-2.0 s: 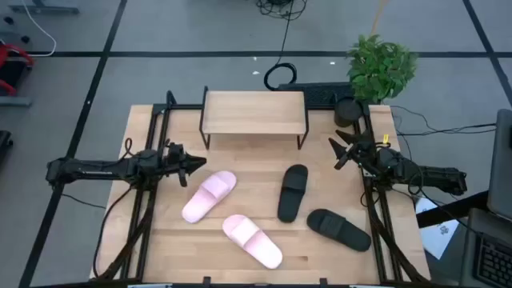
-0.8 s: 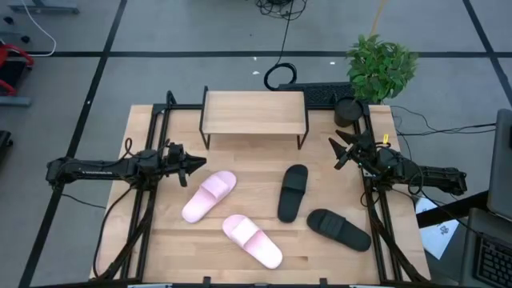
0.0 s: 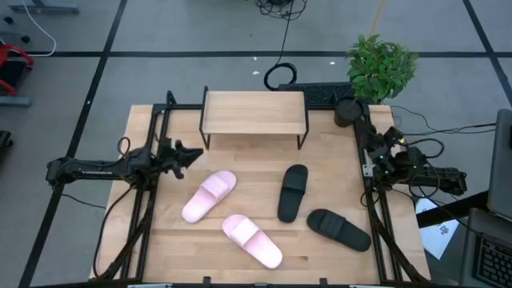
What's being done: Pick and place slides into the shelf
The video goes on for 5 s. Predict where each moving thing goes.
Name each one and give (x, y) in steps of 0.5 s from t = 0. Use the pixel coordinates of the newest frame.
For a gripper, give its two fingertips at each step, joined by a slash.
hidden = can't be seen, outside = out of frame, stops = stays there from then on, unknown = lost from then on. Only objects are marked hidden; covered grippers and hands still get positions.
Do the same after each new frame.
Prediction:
robot's left gripper: (204, 152)/(204, 153) (189, 150)/(187, 152) (200, 170)/(199, 172) (201, 211)/(201, 213) (205, 198)/(205, 201) (207, 196)/(207, 199) (206, 197)/(206, 200) (208, 189)/(208, 197) (213, 187)/(211, 197) (212, 186)/(211, 195) (212, 181)/(211, 191)
robot's right gripper: (359, 122)/(356, 117) (350, 132)/(344, 125) (314, 160)/(307, 149) (303, 167)/(296, 155) (301, 168)/(294, 156) (298, 169)/(291, 157) stops

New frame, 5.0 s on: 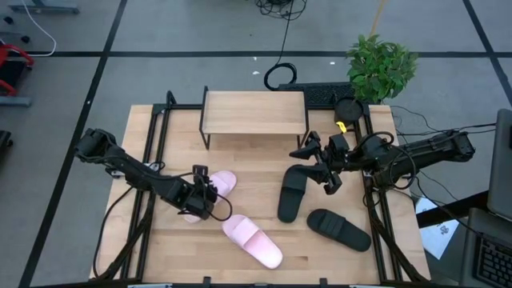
pink slide: (209, 196) (210, 195) (215, 200) (223, 159) (227, 106) (222, 98) (219, 98) (218, 102) (217, 106) stops
robot's left gripper: (212, 181)/(211, 191) (213, 182)/(212, 192) (214, 189)/(214, 189) (224, 144)/(224, 144) (224, 89)/(224, 89) (223, 79)/(223, 79) (221, 86)/(221, 86) (222, 90)/(222, 90) (223, 91)/(223, 91) (218, 96)/(218, 96) (217, 94)/(217, 94)
robot's right gripper: (295, 167)/(290, 155) (294, 166)/(290, 154) (292, 161)/(289, 149) (292, 158)/(290, 146) (292, 154)/(290, 143) (291, 148)/(291, 137) (291, 149)/(290, 137) (290, 149)/(290, 137) (290, 149)/(290, 138) (292, 140)/(292, 129) (292, 140)/(292, 129)

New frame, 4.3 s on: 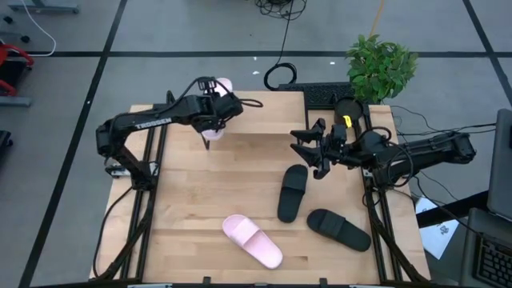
robot's left gripper: (216, 96)/(216, 96) (217, 95)/(217, 95) (218, 96)/(218, 96) (217, 95)/(217, 95) (217, 98)/(217, 98) (216, 103)/(216, 104) (218, 102)/(219, 106) (217, 100)/(219, 108) (222, 108)/(225, 117) (223, 181)/(225, 191) (227, 219)/(231, 229)
robot's right gripper: (291, 143)/(291, 132) (292, 140)/(292, 129) (292, 140)/(292, 129) (291, 141)/(291, 130) (291, 141)/(291, 130) (291, 141)/(291, 130) (291, 141)/(291, 130) (291, 141)/(291, 130) (292, 140)/(292, 129) (311, 158)/(305, 146) (302, 212)/(293, 199)

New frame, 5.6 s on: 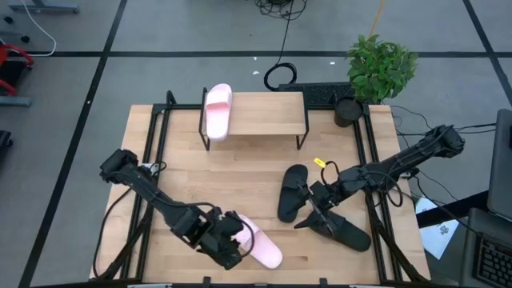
robot's left gripper: (236, 235)/(239, 245) (253, 245)/(255, 254) (279, 268)/(281, 273) (285, 267)/(286, 269) (296, 265)/(296, 266) (276, 254)/(276, 254) (271, 255)/(271, 255) (265, 249)/(265, 249) (262, 249)/(266, 254) (255, 244)/(259, 248) (256, 243)/(260, 248)
robot's right gripper: (294, 227)/(286, 215) (292, 224)/(285, 211) (327, 206)/(317, 193) (345, 198)/(334, 185) (341, 200)/(331, 187) (340, 201)/(330, 187) stops

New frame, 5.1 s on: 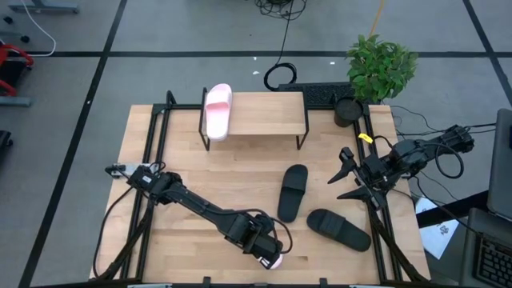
robot's left gripper: (256, 243)/(260, 248) (257, 243)/(261, 248) (254, 239)/(264, 251) (265, 246)/(274, 258) (250, 234)/(260, 245) (248, 239)/(258, 250) (243, 236)/(253, 247) (238, 229)/(248, 239) (239, 228)/(249, 237) (236, 224)/(247, 232) (234, 226)/(246, 234)
robot's right gripper: (337, 197)/(329, 184) (337, 197)/(329, 184) (338, 198)/(329, 184) (337, 198)/(328, 185) (335, 196)/(327, 182) (333, 193)/(326, 179) (332, 194)/(325, 180) (332, 194)/(325, 180) (331, 195)/(324, 181) (325, 199)/(319, 185) (326, 198)/(319, 185)

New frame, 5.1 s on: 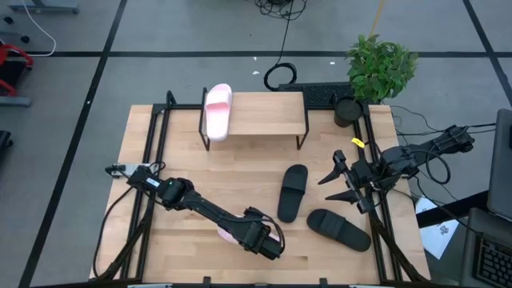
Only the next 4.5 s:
pink slide: (250, 237) (250, 237) (250, 237) (250, 238) (251, 240) (261, 223) (257, 178) (244, 132) (250, 112) (253, 107)
robot's left gripper: (234, 227)/(246, 234) (235, 227)/(246, 235) (235, 227)/(246, 235) (237, 228)/(244, 233) (240, 231)/(240, 231) (246, 213)/(246, 213) (247, 168)/(247, 168) (238, 112)/(238, 112) (251, 93)/(251, 93) (249, 91)/(249, 91)
robot's right gripper: (326, 198)/(319, 185) (326, 198)/(319, 185) (326, 198)/(319, 185) (326, 198)/(319, 185) (326, 198)/(319, 185) (324, 196)/(318, 182) (317, 173)/(316, 160) (320, 149)/(324, 137) (318, 141)/(324, 130) (318, 134)/(325, 124)

